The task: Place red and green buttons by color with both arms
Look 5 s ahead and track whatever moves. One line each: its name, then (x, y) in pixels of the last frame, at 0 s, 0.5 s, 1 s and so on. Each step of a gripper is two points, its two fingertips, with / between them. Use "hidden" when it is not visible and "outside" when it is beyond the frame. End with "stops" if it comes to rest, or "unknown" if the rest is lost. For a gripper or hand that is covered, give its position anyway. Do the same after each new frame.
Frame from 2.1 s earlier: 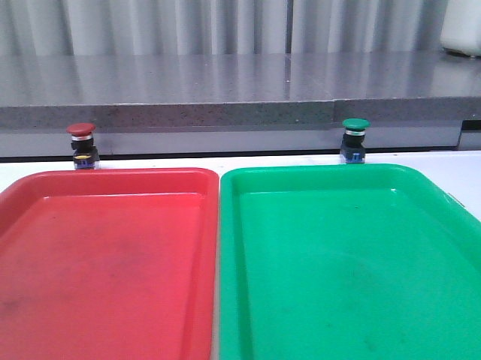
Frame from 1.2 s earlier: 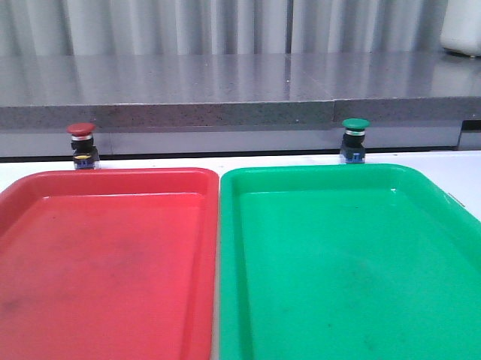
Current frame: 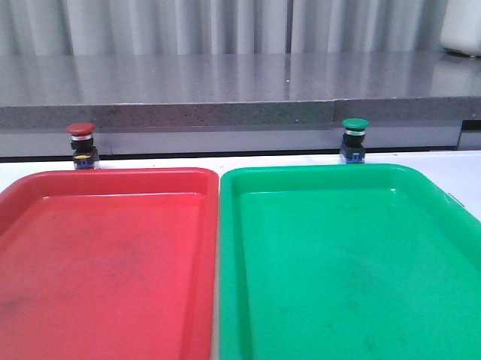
red push button: (83, 146) (83, 146) (83, 146) (83, 146) (83, 146) (80, 134) (76, 120) (54, 147) (74, 215) (80, 229) (80, 229)
robot's left gripper: outside outside outside outside/(50, 65) (58, 121)/(99, 124) (76, 138)/(101, 140) (67, 102)/(88, 104) (36, 115)/(63, 117) (79, 212)/(106, 217) (67, 219)/(109, 228) outside/(23, 122)

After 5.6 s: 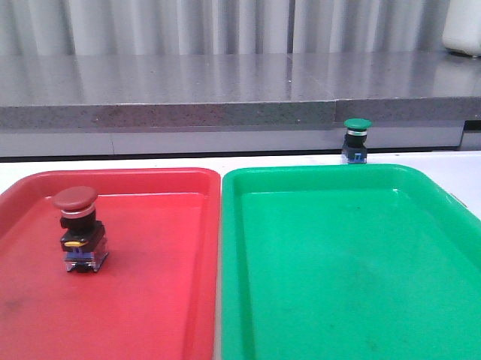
green push button: (354, 142) (354, 142) (354, 142) (354, 142) (354, 142) (354, 142) (354, 142) (363, 100) (366, 151) (367, 224) (366, 226)
robot's right gripper: outside outside outside outside (381, 93)/(435, 89) (334, 128)/(378, 126) (338, 139)/(362, 139) (343, 99)/(367, 99) (341, 100)/(371, 99) (338, 213)/(370, 208) (329, 219)/(378, 212)

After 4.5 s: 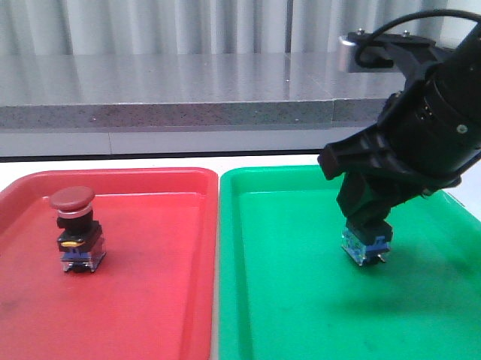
robot's right gripper: (338, 212)/(371, 207) (330, 219)/(378, 212) (376, 34)/(413, 38) outside outside outside outside outside outside outside outside

